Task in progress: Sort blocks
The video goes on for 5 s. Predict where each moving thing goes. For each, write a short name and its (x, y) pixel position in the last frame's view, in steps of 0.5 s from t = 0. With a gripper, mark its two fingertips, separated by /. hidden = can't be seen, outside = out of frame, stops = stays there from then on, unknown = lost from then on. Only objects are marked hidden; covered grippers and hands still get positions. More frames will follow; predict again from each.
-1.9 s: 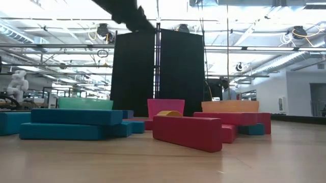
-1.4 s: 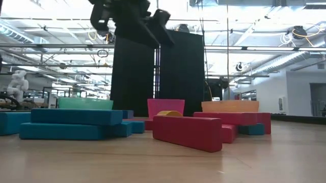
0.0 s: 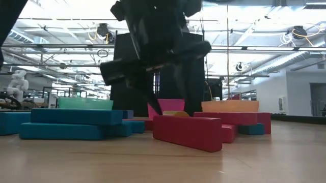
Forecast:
yellow block: (174, 120) (172, 120) (171, 120) (179, 110) (204, 64) (217, 48) (220, 75) (218, 88) (223, 97) hidden hidden
red block: (226, 118) (226, 118) (226, 118) (228, 118) (236, 118) stops
robot's left gripper: (186, 105)/(159, 114) (183, 104)/(155, 112) (181, 123)/(158, 128) (181, 119)/(167, 123) (214, 55)/(214, 55) (215, 47)/(220, 44) (222, 75)/(227, 72) (219, 86)/(225, 84) (214, 87)/(226, 83) (227, 54)/(238, 45) outside

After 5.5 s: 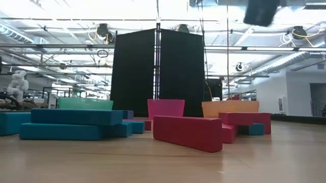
red block: hidden hidden hidden hidden hidden (211, 63) (186, 66) (170, 85) hidden hidden hidden
robot's left gripper: outside outside outside outside outside outside outside (99, 11)/outside (99, 13)/outside (98, 14)/outside (97, 15)/(98, 0)
robot's right gripper: outside outside outside outside outside (235, 73)/(236, 74) (190, 65)/(191, 65) (172, 91)/(173, 91) (165, 84)/(170, 86) (192, 19)/(191, 34) (245, 67)/(251, 71)

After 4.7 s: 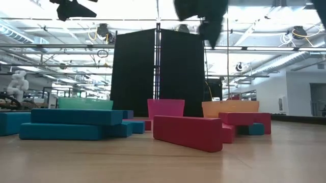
red block: (254, 123) (254, 123) (254, 123) (254, 123) (255, 119) (227, 96) (194, 84) (177, 90) (163, 94) hidden hidden
red block: (236, 118) (236, 118) (236, 118) (233, 119) (225, 119) stops
robot's right gripper: (218, 38)/(216, 48) (240, 83)/(251, 90) (247, 97)/(260, 106) (244, 128)/(257, 133) (250, 123)/(253, 124) (225, 98)/(227, 99) (192, 85)/(194, 86) (169, 84)/(171, 85) (159, 96)/(161, 97) (161, 101)/(164, 102) (159, 101)/(162, 102)

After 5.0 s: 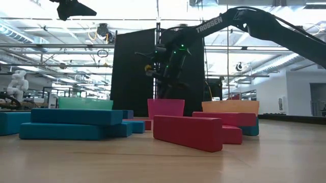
robot's right gripper: (159, 101)/(162, 102) (156, 99)/(162, 101) (153, 46)/(155, 54) (171, 42)/(172, 52) (201, 73)/(206, 77) (192, 87)/(207, 91) (195, 88)/(215, 90) (196, 105)/(218, 106) (199, 120)/(220, 119) (205, 123)/(216, 123) (205, 123)/(216, 123)

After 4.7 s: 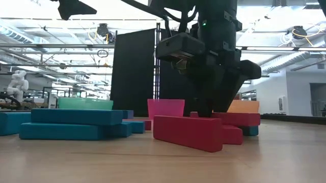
red block: (226, 119) (225, 119) (225, 98) (212, 89) (198, 94) (187, 97) (179, 89) (177, 82) (168, 90) hidden hidden
robot's right gripper: (205, 123)/(215, 123) (206, 123)/(216, 123) (206, 104)/(215, 106) (197, 92)/(205, 94) (185, 96)/(192, 97) (178, 97)/(184, 99) (171, 88)/(177, 90) (171, 81)/(176, 82) (161, 87)/(165, 90) (158, 99)/(163, 101) (158, 99)/(164, 102)

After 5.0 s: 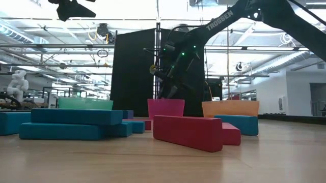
red block: hidden hidden hidden hidden hidden hidden hidden (202, 123) (195, 112) (177, 89) (166, 79)
robot's left gripper: (96, 16)/(96, 1) (96, 16)/(96, 1) (96, 16)/(96, 1) (96, 16)/(96, 1) (96, 17)/(96, 2) (95, 20)/(96, 6) (94, 22)/(95, 8) stops
robot's right gripper: (158, 99)/(164, 102) (155, 95)/(160, 98) (160, 47)/(162, 52) (198, 60)/(195, 65) (212, 82)/(208, 88) (192, 95)/(188, 98) (192, 118)/(186, 119) (192, 131)/(188, 130) (195, 131)/(194, 131) (159, 83)/(160, 83) (159, 80)/(160, 80)

